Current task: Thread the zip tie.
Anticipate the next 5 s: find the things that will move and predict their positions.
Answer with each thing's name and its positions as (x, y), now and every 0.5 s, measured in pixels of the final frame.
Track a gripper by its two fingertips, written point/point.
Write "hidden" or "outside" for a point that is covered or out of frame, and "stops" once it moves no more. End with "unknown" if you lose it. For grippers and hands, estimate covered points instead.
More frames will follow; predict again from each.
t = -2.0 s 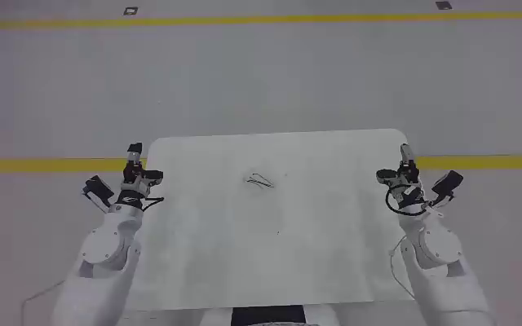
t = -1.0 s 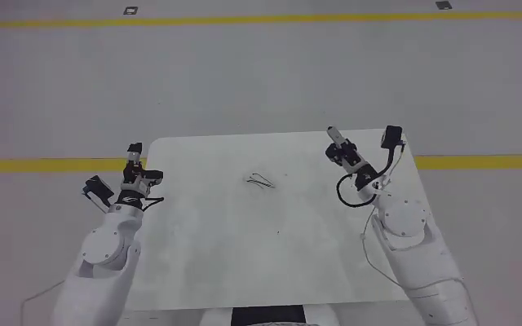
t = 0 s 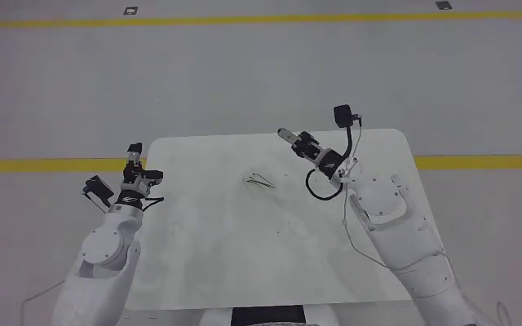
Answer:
robot's right gripper: (279, 131)/(296, 140) (235, 162)/(266, 147) (233, 171)/(260, 146) (231, 182)/(257, 153) (243, 200)/(265, 166) (239, 195)/(264, 163) (238, 194)/(264, 162) (238, 198)/(262, 166) (244, 190)/(267, 158) (255, 184)/(259, 178) (248, 194)/(255, 183)

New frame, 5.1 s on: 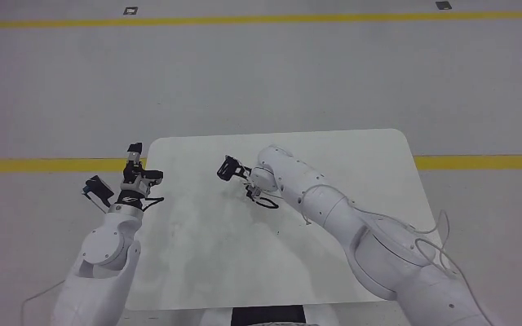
black zip tie: (257, 185) (256, 186) (256, 186) (257, 185) (258, 183) (258, 183) (258, 184) (257, 182) (253, 174) (243, 166) (238, 165)
robot's right gripper: (248, 196)/(255, 184) (254, 188)/(256, 185) (254, 191)/(258, 186) (258, 190)/(258, 190) (258, 181)/(258, 181) (257, 183)/(257, 183) (256, 188)/(257, 187) (258, 187)/(258, 186) (253, 178)/(254, 177) (242, 168)/(242, 168) (233, 168)/(234, 168)

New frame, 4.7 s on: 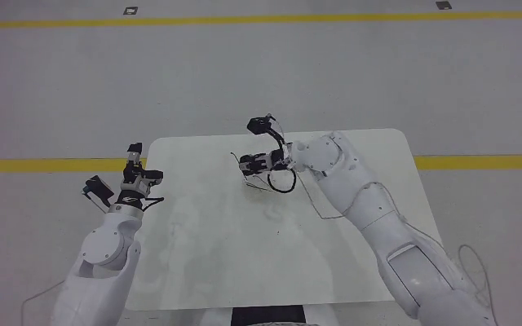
black zip tie: (240, 165) (237, 165) (233, 148) (237, 138) (236, 132) (235, 128) (233, 124) (229, 119) (226, 123) (224, 126) (228, 124)
robot's left gripper: (156, 172)/(136, 144) (156, 172)/(136, 144) (156, 172)/(136, 144) (156, 172)/(136, 144) (156, 172)/(136, 144) (156, 172)/(136, 144) (156, 172)/(136, 144) (156, 172)/(136, 144) (156, 172)/(136, 144) (156, 172)/(136, 144) (153, 164)/(155, 147)
robot's right gripper: (238, 167)/(238, 167) (234, 168)/(234, 168) (231, 149)/(231, 150) (236, 139)/(236, 139) (234, 135)/(234, 135) (234, 125)/(234, 125) (232, 122)/(232, 122) (225, 120)/(225, 120) (222, 121)/(222, 121) (221, 128)/(221, 128) (225, 124)/(226, 124)

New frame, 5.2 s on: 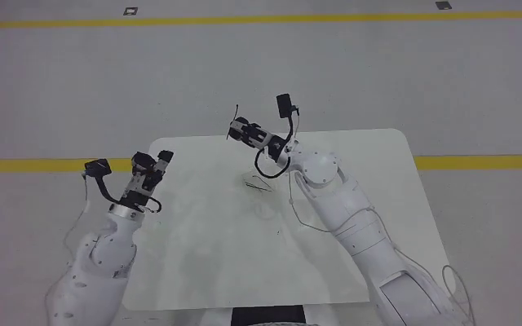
black zip tie: (232, 122) (232, 124) (232, 125) (231, 126) (232, 124) (231, 123) (224, 127) (222, 129) (220, 130) (216, 131) (211, 134)
robot's left gripper: (147, 156)/(171, 154) (149, 152)/(185, 160) (168, 141)/(210, 178) (171, 134)/(210, 175) (175, 124)/(206, 169) (177, 130)/(203, 173) (174, 125)/(199, 167) (179, 126)/(202, 168) (185, 129)/(202, 161) (192, 133)/(203, 156) (195, 131)/(204, 150)
robot's right gripper: (229, 123)/(230, 123) (229, 124)/(229, 124) (229, 125)/(229, 125) (228, 128)/(229, 128) (229, 125)/(229, 125) (228, 124)/(228, 125) (220, 128)/(220, 128) (219, 130)/(219, 130) (217, 129)/(217, 130) (213, 132)/(214, 132) (207, 134)/(207, 134)

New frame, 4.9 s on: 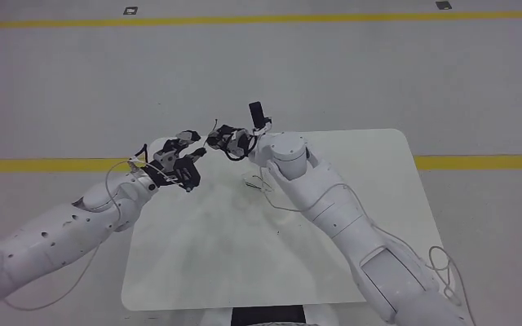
black zip tie: (211, 134) (209, 134) (208, 134) (207, 134) (206, 134) (206, 135) (203, 133) (197, 130) (193, 130) (193, 129) (193, 136)
robot's left gripper: (194, 131)/(204, 151) (199, 134)/(205, 147) (198, 135)/(203, 145) (198, 140)/(199, 142) (198, 141)/(198, 141) (198, 142)/(198, 142) (195, 136)/(195, 136) (191, 134)/(191, 134) (183, 134)/(183, 134) (184, 136)/(185, 136) (186, 142)/(186, 142)
robot's right gripper: (208, 133)/(208, 134) (206, 135)/(206, 135) (205, 134)/(206, 135) (204, 134)/(204, 135) (204, 134)/(204, 135) (201, 118)/(214, 148) (226, 103)/(238, 139) (237, 101)/(247, 137) stops

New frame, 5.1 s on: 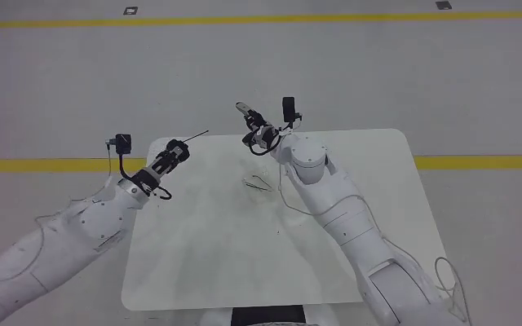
black zip tie: (193, 138) (190, 140) (188, 143) (187, 145) (189, 148) stops
robot's left gripper: (185, 144)/(185, 144) (179, 145)/(179, 145) (178, 148)/(178, 148) (179, 158)/(179, 157) stops
robot's right gripper: (237, 101)/(247, 137) (237, 101)/(247, 137) (239, 103)/(245, 139) (231, 110)/(218, 155) (230, 112)/(214, 157) (212, 128)/(205, 149) (206, 137)/(204, 143) (207, 137)/(206, 143) (207, 139)/(207, 140) (211, 134)/(208, 146) (210, 130)/(204, 150)

